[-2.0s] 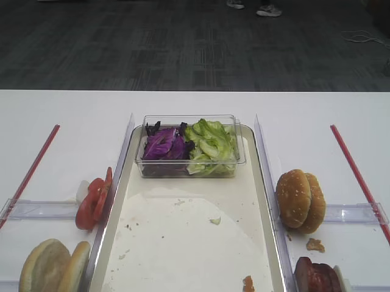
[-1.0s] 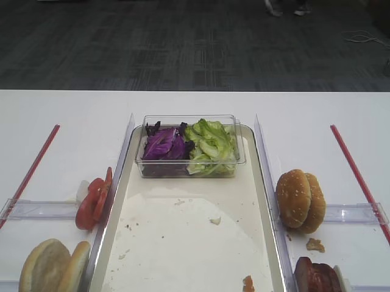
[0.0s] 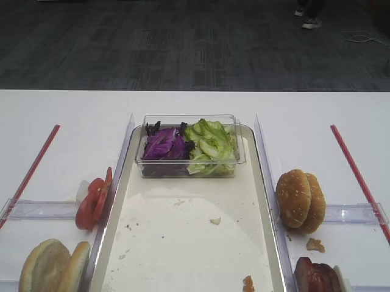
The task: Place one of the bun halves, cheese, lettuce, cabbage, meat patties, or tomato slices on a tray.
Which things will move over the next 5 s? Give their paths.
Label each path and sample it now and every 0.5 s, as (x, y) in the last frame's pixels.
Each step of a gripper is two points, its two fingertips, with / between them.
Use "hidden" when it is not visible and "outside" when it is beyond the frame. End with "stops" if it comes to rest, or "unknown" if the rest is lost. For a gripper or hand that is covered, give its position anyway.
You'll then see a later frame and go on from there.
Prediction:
robot's left gripper: outside outside outside outside outside outside outside/(7, 251) (16, 262)/(51, 267) (29, 275)/(64, 282) (51, 272)/(85, 277) (63, 281)/(95, 285)

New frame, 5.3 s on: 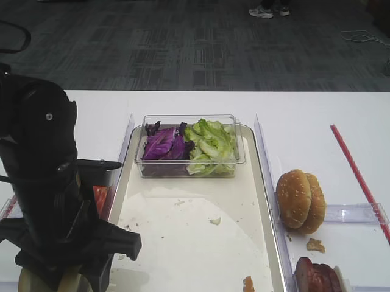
plain bun half: (73, 272) (67, 276) (63, 277) (69, 265) (76, 253) (102, 240) (140, 238) (163, 227) (179, 223) (183, 224) (185, 222)
robot's left gripper: (64, 285)/(96, 290) (55, 284)/(73, 287) (60, 285)/(65, 286) (63, 266)/(68, 267) (70, 243)/(74, 244) (94, 241)/(99, 242) (139, 239)/(143, 240) (163, 227)/(166, 227) (183, 225)/(185, 223) (183, 230)/(185, 229) (186, 224)/(188, 223)

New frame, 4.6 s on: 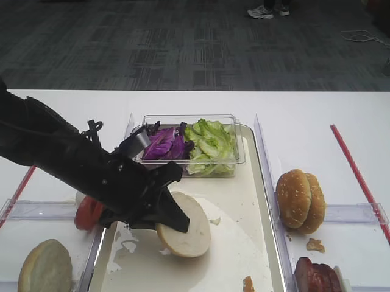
plain bun half: (183, 224) (185, 221) (185, 221) (184, 226) (185, 230) (192, 233) (200, 240) (201, 246) stops
robot's left gripper: (183, 229)/(186, 227) (186, 224)/(188, 223) (185, 225)/(188, 224) (184, 227)/(187, 225) (183, 236)/(188, 232) (180, 238)/(190, 231) (172, 234)/(185, 227) (147, 237)/(162, 232) (113, 203)/(130, 201) (61, 168)/(82, 171) (34, 158)/(57, 159)

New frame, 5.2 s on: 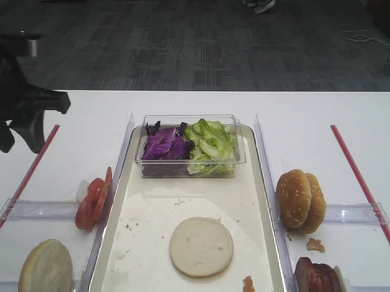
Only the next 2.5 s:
robot's left gripper: (8, 147)/(31, 147) outside/(0, 130) outside outside stops

